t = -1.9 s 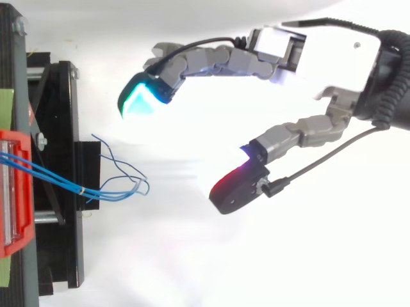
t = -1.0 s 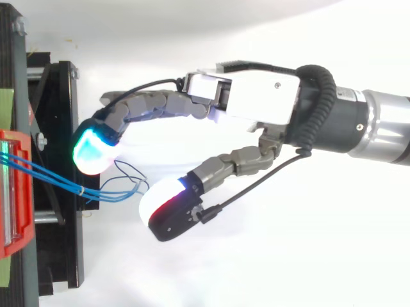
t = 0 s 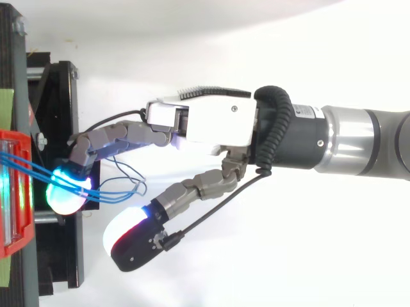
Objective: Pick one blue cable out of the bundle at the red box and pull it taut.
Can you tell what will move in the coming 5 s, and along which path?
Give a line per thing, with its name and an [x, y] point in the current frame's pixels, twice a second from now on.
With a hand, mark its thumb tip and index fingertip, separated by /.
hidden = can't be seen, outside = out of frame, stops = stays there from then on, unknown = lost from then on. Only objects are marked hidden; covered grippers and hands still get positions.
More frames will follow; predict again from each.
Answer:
blue cable bundle: [79, 189] [79, 189] [79, 190] [79, 200] [78, 205] [78, 207] [78, 206] [77, 206] [79, 207] [79, 203] [81, 198]
robot hand with glowing fingertips: [113, 258]/[63, 209] [110, 237]/[74, 201] [103, 232]/[72, 194] [104, 246]/[73, 206] [100, 252]/[71, 212] [97, 251]/[69, 213] [93, 245]/[68, 215] [88, 239]/[66, 219] [90, 246]/[67, 224] [86, 239]/[71, 224] [87, 233]/[75, 219]

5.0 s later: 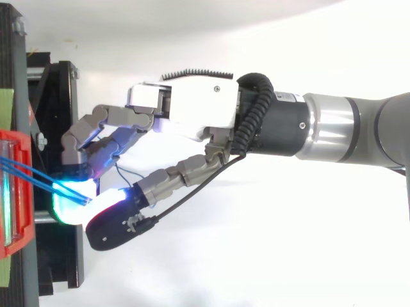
blue cable bundle: [81, 198] [93, 182] [110, 170] [116, 163] [116, 162] [122, 168] [115, 161] [115, 165] [117, 163] [115, 165] [115, 170]
robot hand with glowing fingertips: [87, 233]/[75, 219] [110, 217]/[102, 204] [142, 210]/[137, 194] [152, 203]/[148, 188] [148, 199]/[145, 187] [147, 199]/[152, 185] [168, 220]/[149, 190] [139, 185]/[147, 188] [139, 187]/[147, 188] [141, 193]/[144, 190] [146, 201]/[145, 191]

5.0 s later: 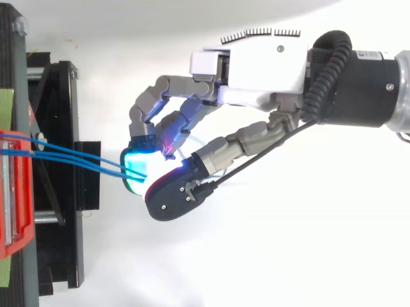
blue cable bundle: [115, 170] [115, 171] [119, 180] [121, 179] [119, 179] [117, 180] [108, 179] [111, 184] [111, 184] [112, 187] [111, 194]
robot hand with glowing fingertips: [146, 201]/[145, 191] [147, 209]/[142, 194] [149, 215]/[142, 195] [150, 216]/[141, 196] [149, 215]/[139, 197] [146, 214]/[136, 198] [149, 216]/[129, 197] [144, 204]/[129, 198] [149, 220]/[129, 198] [155, 230]/[137, 208] [145, 230]/[129, 219]

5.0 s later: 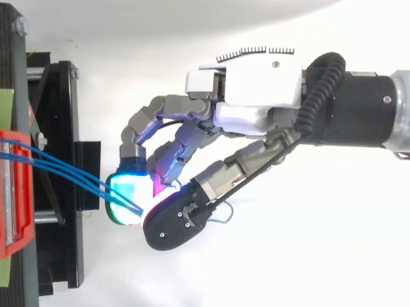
robot hand with glowing fingertips: [145, 230]/[129, 219] [150, 236]/[131, 222] [154, 241]/[132, 224] [152, 240]/[130, 224] [149, 236]/[127, 223] [147, 234]/[127, 223] [145, 233]/[127, 223] [146, 234]/[127, 223] [148, 237]/[128, 224] [151, 240]/[129, 224] [151, 240]/[130, 225]

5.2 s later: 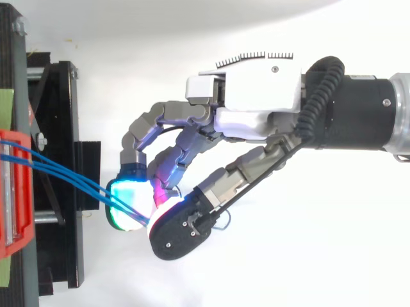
blue cable bundle: [111, 199] [110, 200] [109, 200] [110, 199] [114, 192] [116, 189] [117, 191] [119, 193] [122, 194] [124, 195] [120, 195]
robot hand with glowing fingertips: [151, 240]/[130, 225] [144, 230]/[127, 224] [142, 227]/[124, 224] [149, 230]/[125, 222] [158, 226]/[141, 215] [161, 223]/[141, 210] [151, 209]/[138, 212] [148, 204]/[137, 214] [145, 199]/[136, 215] [143, 196]/[135, 216] [145, 204]/[134, 219]

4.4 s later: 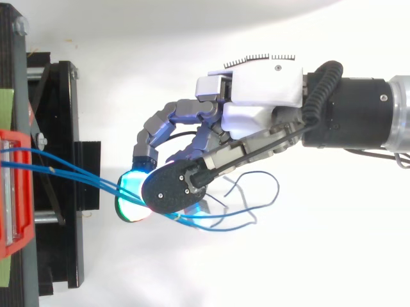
blue cable bundle: [125, 195] [121, 195] [117, 196] [117, 194] [117, 192] [116, 192] [115, 192] stops
robot hand with glowing fingertips: [143, 195]/[135, 216] [145, 203]/[134, 218] [147, 212]/[133, 221] [154, 223]/[137, 222] [161, 235]/[142, 224] [158, 233]/[140, 224] [155, 231]/[139, 224] [154, 229]/[138, 224] [154, 229]/[137, 225] [153, 230]/[137, 225] [148, 227]/[134, 224]

